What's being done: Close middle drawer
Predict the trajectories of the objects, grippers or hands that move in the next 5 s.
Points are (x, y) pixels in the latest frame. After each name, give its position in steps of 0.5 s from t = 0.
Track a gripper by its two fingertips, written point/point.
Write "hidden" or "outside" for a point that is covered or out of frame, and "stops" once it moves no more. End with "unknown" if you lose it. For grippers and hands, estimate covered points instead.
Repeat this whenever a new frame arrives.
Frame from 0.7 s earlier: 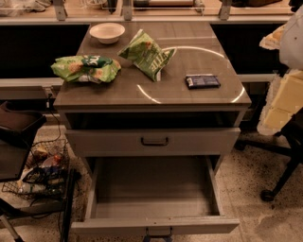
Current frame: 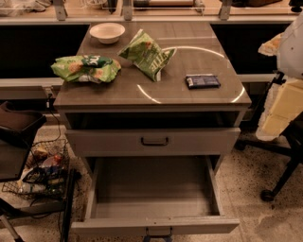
robot gripper: (259, 51)/(260, 137) (253, 89)/(254, 156) (246, 128)/(248, 175) (240, 167)/(242, 191) (235, 194)/(237, 206) (232, 213)/(234, 224) (235, 218)/(240, 228) (242, 216)/(250, 223) (239, 219)/(249, 225) (228, 223)/(240, 228) (217, 224)/(229, 228)

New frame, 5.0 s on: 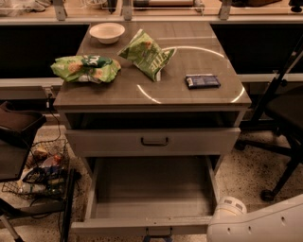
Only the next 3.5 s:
gray drawer with dark handle: (155, 196) (155, 196) (155, 196) (155, 193) (154, 188) (154, 179) (153, 170) (153, 167)
robot gripper: (217, 224)/(229, 228) (211, 223)/(223, 227) (209, 224)/(220, 228) (207, 222)/(219, 225) (204, 214)/(215, 217) (196, 200)/(208, 203) (188, 187)/(200, 190) (187, 182)/(198, 185)

